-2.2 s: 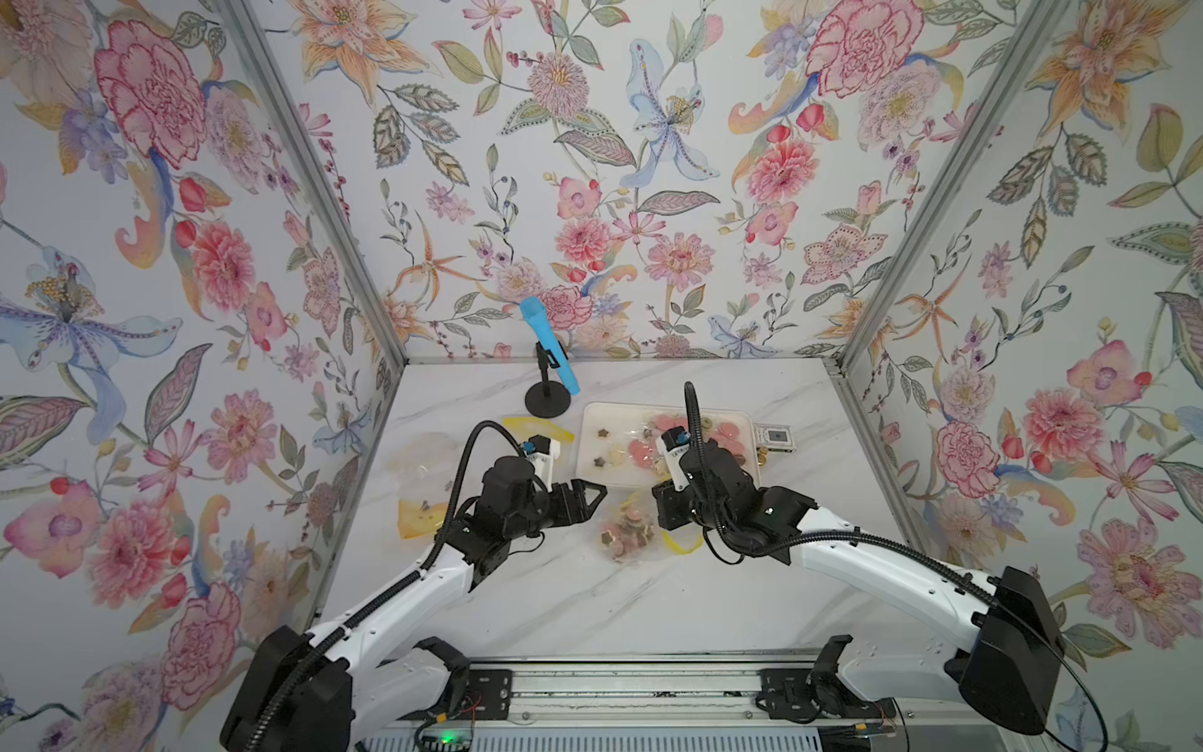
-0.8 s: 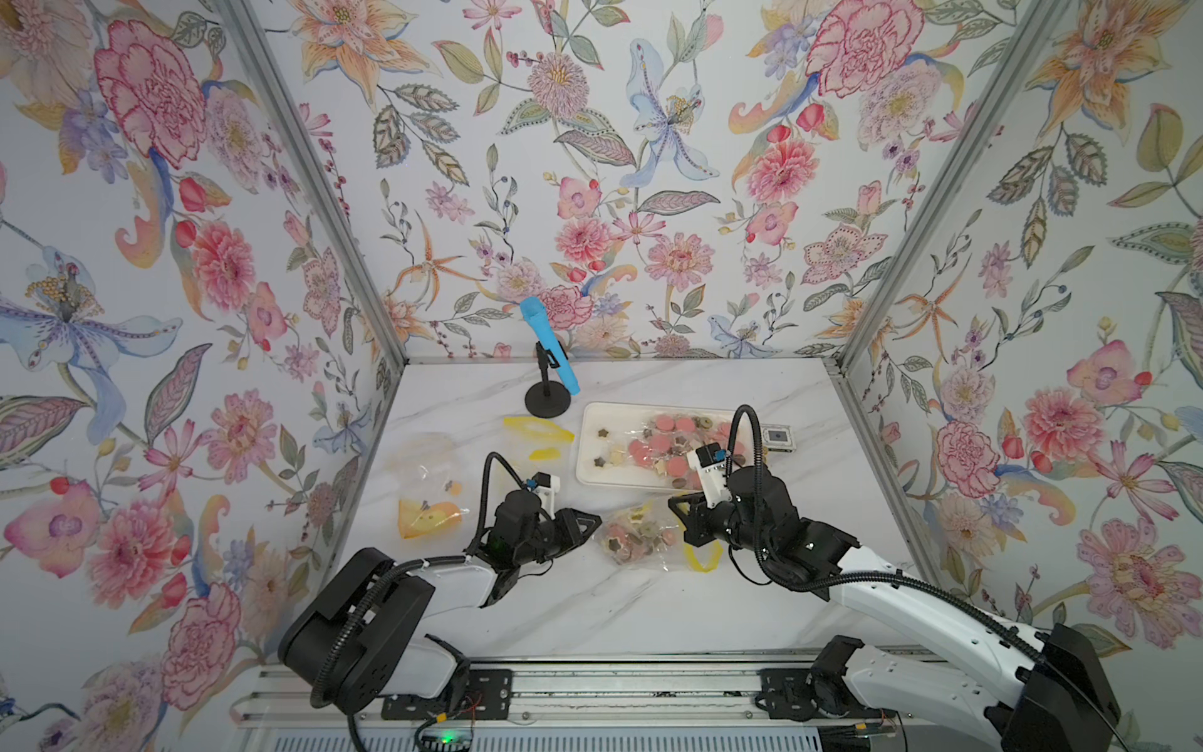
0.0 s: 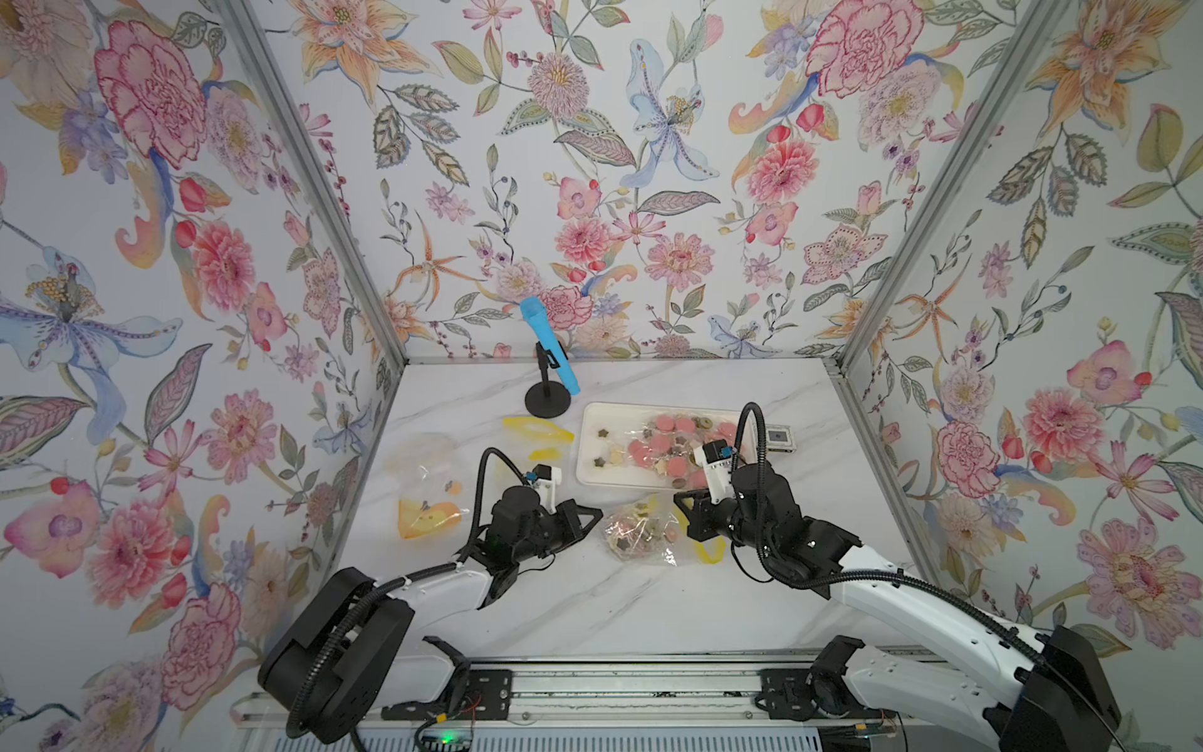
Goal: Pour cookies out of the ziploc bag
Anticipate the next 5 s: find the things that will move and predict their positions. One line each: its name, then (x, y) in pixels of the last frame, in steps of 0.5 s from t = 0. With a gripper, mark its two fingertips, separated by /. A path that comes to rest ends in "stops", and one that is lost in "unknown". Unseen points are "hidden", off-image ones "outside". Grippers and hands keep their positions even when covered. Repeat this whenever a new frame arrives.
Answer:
clear ziploc bag with yellow zip: (656, 530) (646, 507) (629, 466) (617, 454) (613, 450) (625, 444) (607, 442) (617, 436) (626, 431) (619, 429) (607, 431)
batch of small pink and brown cookies: (635, 534) (627, 512) (611, 470) (601, 457) (600, 452) (611, 447) (598, 446) (610, 440) (622, 434) (618, 436) (605, 439)
robot's left gripper: (602, 514)/(602, 514) (594, 487)/(594, 487) (580, 436)/(580, 436) (573, 401)/(573, 401) (581, 409)/(581, 409) (598, 396)/(598, 396) (584, 388)/(584, 388) (583, 376)/(583, 376) (593, 379)/(593, 379) (584, 372)/(584, 372) (579, 379)/(579, 379)
robot's right gripper: (674, 498)/(675, 498) (667, 478)/(667, 477) (655, 436)/(655, 436) (634, 427)/(634, 428) (640, 432)/(641, 432) (650, 422)/(650, 422) (621, 429)/(621, 429) (631, 416)/(631, 416) (652, 406)/(652, 406) (636, 407)/(636, 408) (625, 417)/(625, 417)

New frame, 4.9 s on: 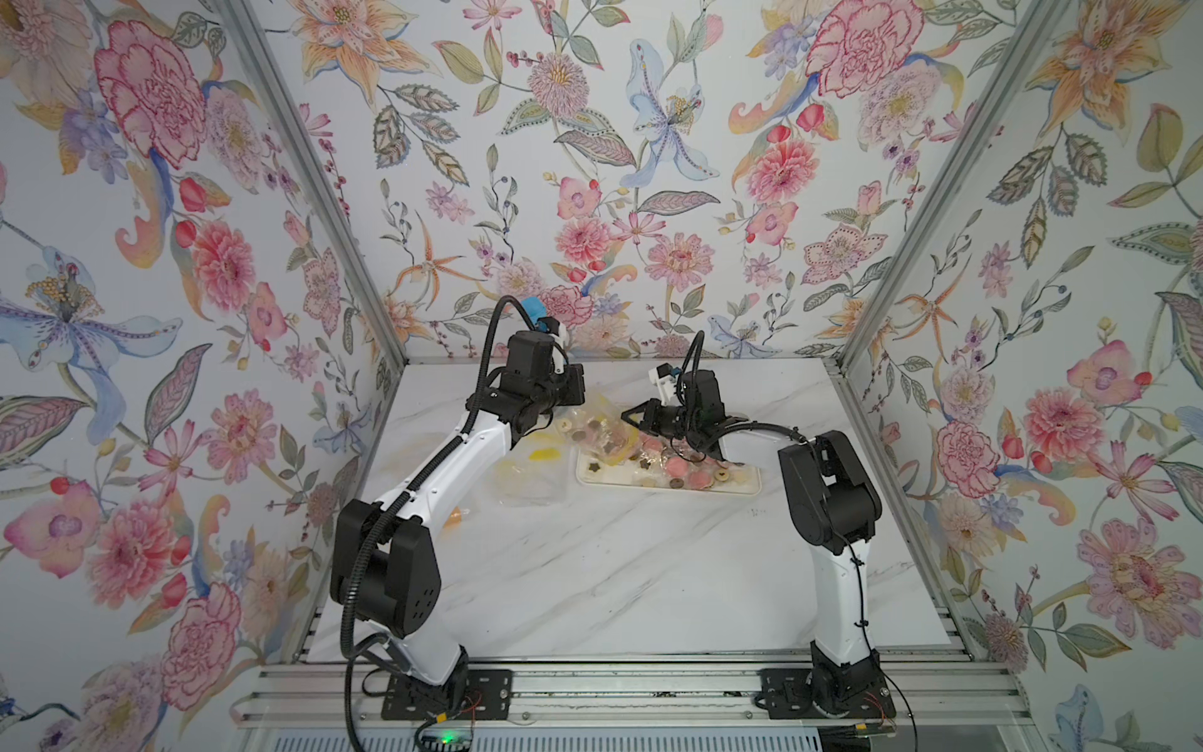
robot's left gripper: (579, 376)/(579, 376) (602, 383)/(602, 383) (603, 377)/(603, 377) (584, 377)/(584, 377) (595, 386)/(595, 386) (609, 376)/(609, 376) (592, 369)/(592, 369) (592, 371)/(592, 371) (600, 371)/(602, 371) (593, 360)/(619, 364) (595, 381)/(612, 384)
robot's right gripper: (622, 415)/(622, 415) (649, 417)/(649, 417) (647, 418)/(648, 418) (620, 419)/(620, 420) (634, 418)/(634, 418) (644, 416)/(644, 416) (616, 417)/(616, 417) (631, 417)/(631, 417) (648, 420)/(648, 420) (638, 428)/(638, 428) (639, 432)/(639, 432)

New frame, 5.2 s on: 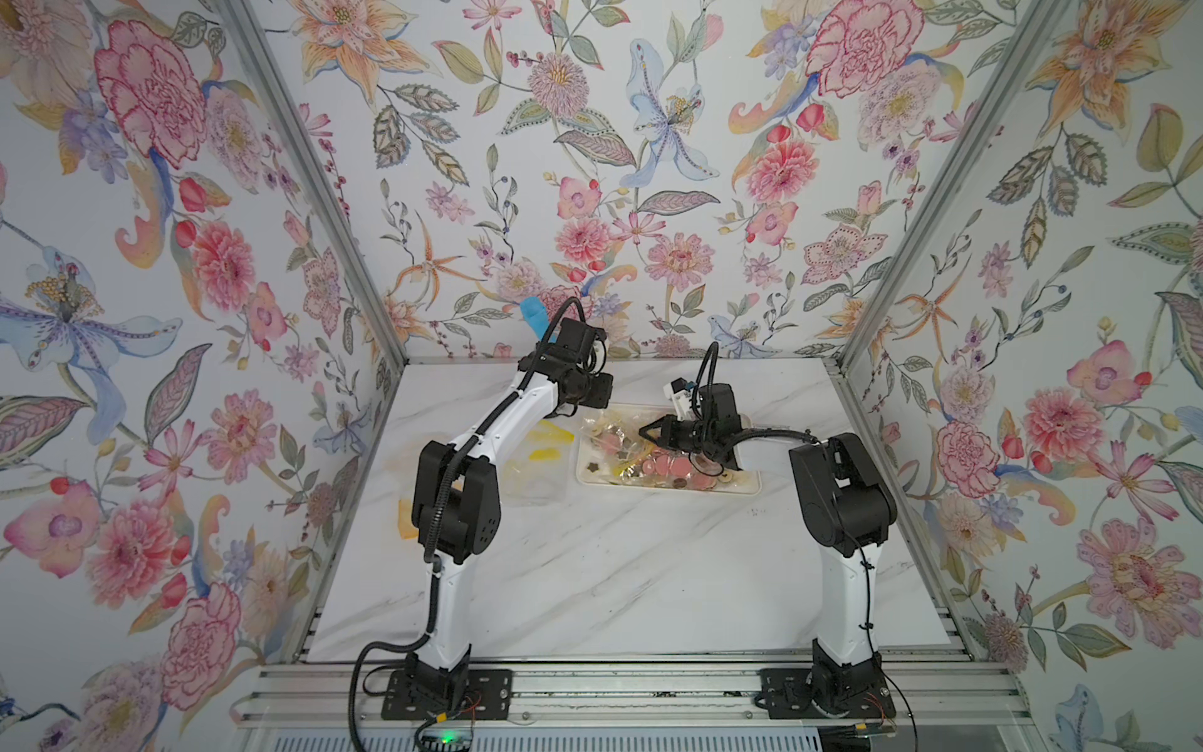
robot's left gripper: (599, 392)/(608, 394) (604, 382)/(604, 382) (605, 373)/(605, 373) (605, 367)/(605, 367) (601, 372)/(601, 372) (598, 383)/(598, 383) (628, 395)/(628, 395) (633, 390)/(633, 390) (624, 392)/(624, 392) (634, 387)/(634, 387) (636, 382)/(636, 382)
robot's right gripper: (639, 432)/(639, 432) (641, 422)/(642, 422) (642, 410)/(642, 410) (637, 403)/(637, 403) (630, 408)/(631, 408) (621, 417)/(621, 417) (635, 430)/(635, 430) (640, 424)/(640, 425) (625, 431)/(626, 431) (641, 425)/(641, 425) (640, 423)/(640, 423)

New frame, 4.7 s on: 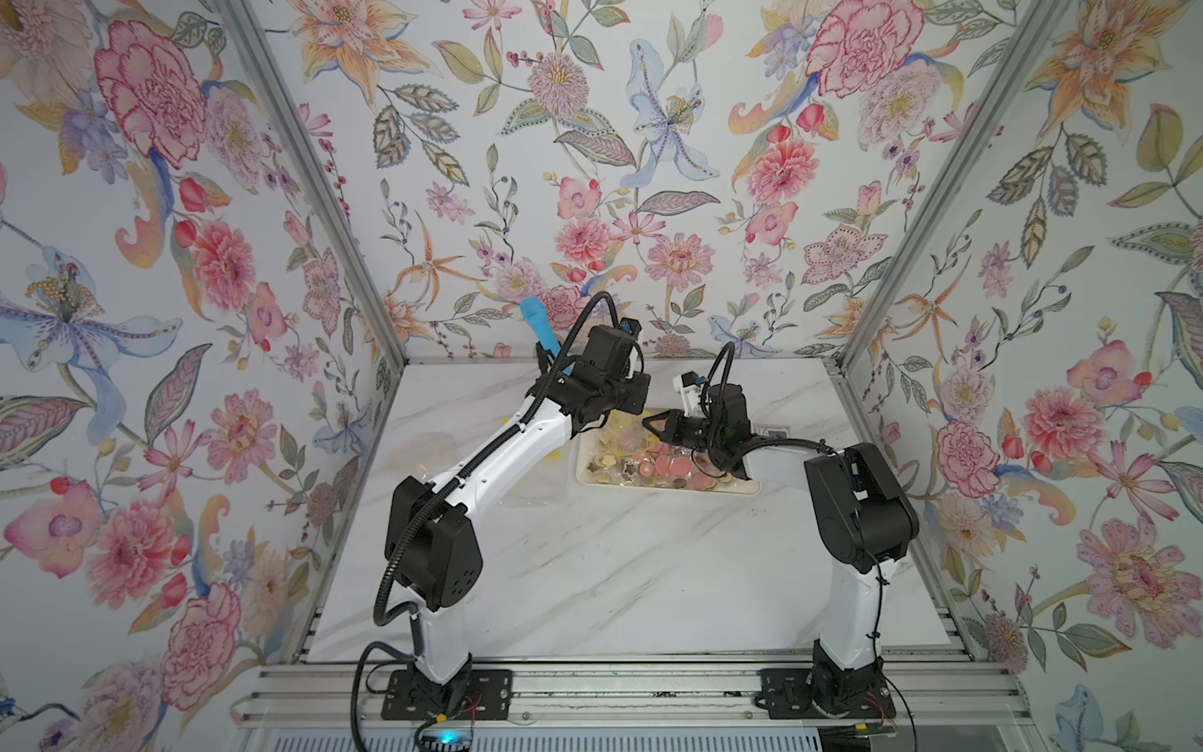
clear ziploc bag with yellow zip: (624, 432) (626, 431) (626, 436) (626, 464) (635, 512) (635, 517) (643, 521) stops
robot's left gripper: (637, 383)/(637, 383) (631, 377)/(631, 377) (604, 370)/(618, 373) (573, 392)/(608, 399) (545, 414)/(593, 420) (538, 424)/(584, 429) (532, 425)/(579, 428) (521, 423)/(568, 425) (463, 434)/(511, 435) (430, 460)/(478, 459) (431, 463)/(479, 463)
robot's right gripper: (643, 422)/(643, 422) (641, 416)/(642, 416) (647, 419)/(647, 419) (658, 437)/(658, 437) (665, 486)/(665, 486) (658, 500)/(658, 500) (668, 519)/(682, 512) (686, 510)/(725, 502) (772, 463)/(818, 476) (799, 471)/(846, 487) (774, 471)/(821, 477)

